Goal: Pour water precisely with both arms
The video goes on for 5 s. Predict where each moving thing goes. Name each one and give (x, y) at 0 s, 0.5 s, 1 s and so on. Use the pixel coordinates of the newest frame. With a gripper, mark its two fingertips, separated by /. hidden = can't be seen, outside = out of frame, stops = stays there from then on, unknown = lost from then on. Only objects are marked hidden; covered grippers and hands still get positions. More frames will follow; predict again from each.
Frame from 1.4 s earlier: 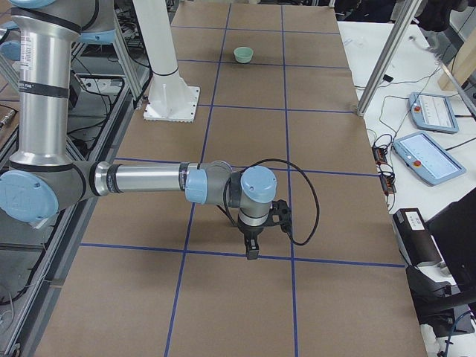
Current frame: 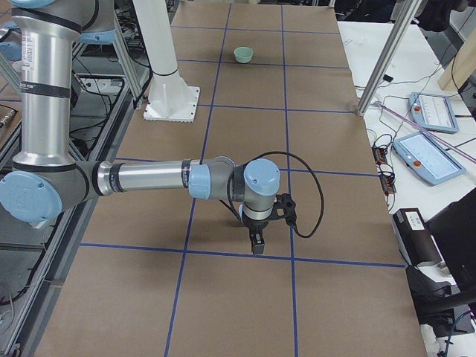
pale green bowl: (243, 55) (243, 55) (243, 55) (243, 55) (243, 55) (243, 55) (243, 55) (241, 55) (241, 56) (249, 67) (261, 91)
robot's left gripper: outside/(271, 0) outside outside/(276, 5) (274, 16)/(270, 20) (261, 27)/(258, 31) (252, 39)/(250, 45) (248, 45)/(245, 51) (244, 51)/(244, 53) (243, 52)/(243, 52) (253, 64)/(253, 64) (263, 84)/(263, 84)
robot's right gripper: (251, 223)/(256, 249) (261, 218)/(269, 243) (262, 218)/(271, 243) (261, 220)/(269, 245) (260, 221)/(269, 246) stops

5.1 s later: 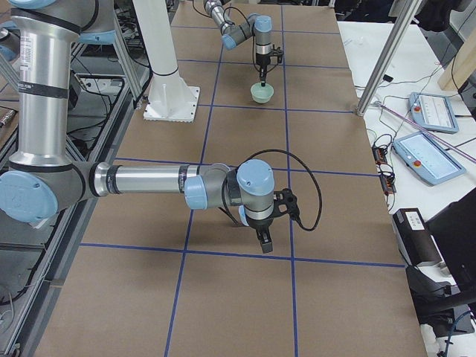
pale green bowl: (262, 93) (260, 96) (259, 99) stops
robot's left gripper: (263, 86)/(263, 86) (261, 94)/(261, 95) (261, 92)/(260, 96) (264, 65)/(260, 73) (274, 30)/(268, 38) (281, 3)/(273, 10) outside outside stops
robot's right gripper: (258, 223)/(266, 248) (258, 223)/(265, 248) (258, 222)/(266, 247) (263, 216)/(268, 241) (268, 195)/(269, 219) (264, 173)/(261, 194) (254, 176)/(248, 197) (249, 186)/(240, 204) (246, 192)/(235, 209) (250, 195)/(238, 211) (253, 207)/(240, 222)

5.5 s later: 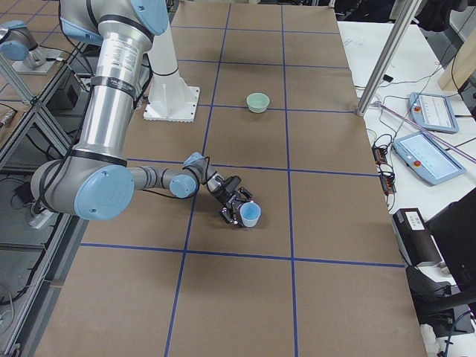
light blue cup: (250, 214) (251, 216) (253, 216) (263, 199) (263, 172) (263, 145) (263, 118) (260, 112) (257, 107) (254, 102) (251, 100)
robot's right gripper: (255, 211)/(243, 227) (256, 217)/(247, 229) (260, 217)/(251, 229) (267, 199)/(262, 212) (267, 168)/(269, 180) (265, 138)/(271, 148) (257, 119)/(266, 128) (257, 112)/(266, 119) (256, 103)/(265, 110) (253, 100)/(261, 106) (248, 98)/(256, 103)

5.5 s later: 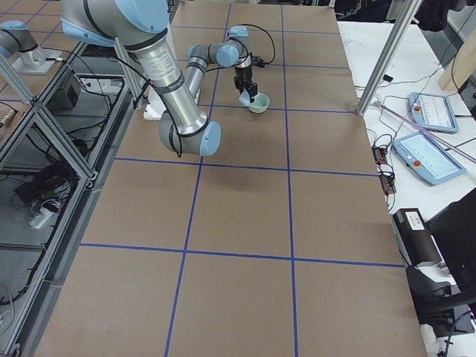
light blue cup: (247, 98) (247, 97) (247, 94) (247, 91) (248, 87) (248, 84) (249, 81) (250, 79) (253, 80) (259, 83) (267, 91)
robot's right gripper: (243, 99)/(252, 103) (243, 99)/(252, 103) (241, 96)/(250, 99) (242, 94)/(250, 96) (242, 91)/(251, 92) (242, 91)/(250, 92) (242, 90)/(251, 91) (244, 82)/(253, 84) (247, 80)/(254, 85) (254, 85)/(259, 91) (265, 91)/(268, 99)

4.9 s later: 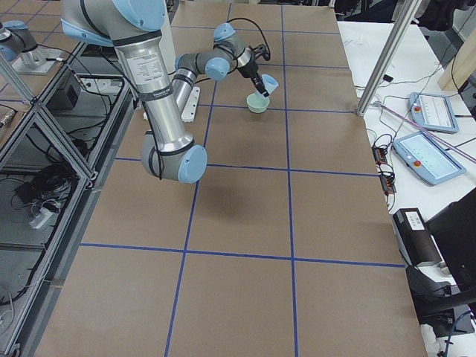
light blue cup: (266, 86) (268, 117) (269, 140) (268, 160) (267, 179) (267, 182) (267, 182) (267, 182) (267, 182) hidden (267, 182)
robot's left gripper: outside outside outside outside outside outside outside outside outside outside/(278, 1) (283, 14)/(280, 19)
robot's right gripper: (263, 88)/(267, 96) (267, 114)/(270, 125) (270, 147)/(273, 159) (269, 172)/(273, 184) (268, 179)/(272, 191) (269, 176)/(275, 192) (278, 171)/(285, 188) (289, 179)/(295, 198) (292, 191)/(297, 212) (288, 208)/(294, 232) (274, 232)/(279, 258)

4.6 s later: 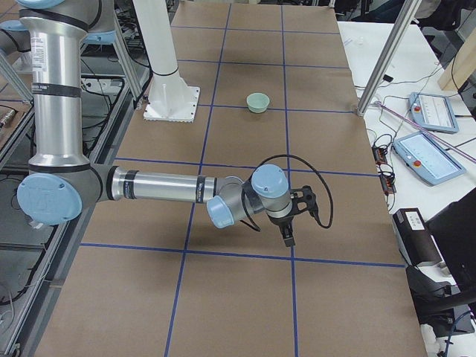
pale green bowl: (257, 103) (257, 103) (257, 103) (257, 103) (257, 103) (257, 102) (257, 98) (257, 94) (259, 84) (263, 66) (267, 48)
robot's left gripper: outside/(280, 5) (283, 19)/(280, 24) (277, 46)/(275, 51) (270, 69)/(271, 76) (264, 84)/(265, 92) (258, 91)/(259, 98) (257, 96)/(257, 97) (256, 93)/(256, 93) (261, 78)/(261, 78) (268, 54)/(268, 54) (271, 40)/(271, 40)
robot's right gripper: (284, 215)/(291, 240) (269, 237)/(273, 264) (259, 247)/(261, 275) stops

